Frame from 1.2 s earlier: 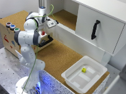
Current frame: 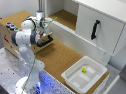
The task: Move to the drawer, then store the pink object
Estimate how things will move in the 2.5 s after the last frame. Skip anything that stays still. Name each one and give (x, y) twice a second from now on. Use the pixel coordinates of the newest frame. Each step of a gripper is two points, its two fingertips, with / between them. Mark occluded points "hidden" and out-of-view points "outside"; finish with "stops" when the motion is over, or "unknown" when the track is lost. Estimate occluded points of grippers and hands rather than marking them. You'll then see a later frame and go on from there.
gripper: (43, 34)/(41, 34) (43, 34)/(41, 32) (40, 32)/(36, 28) (34, 28)/(28, 26) (27, 23)/(20, 21) (21, 20)/(13, 18)

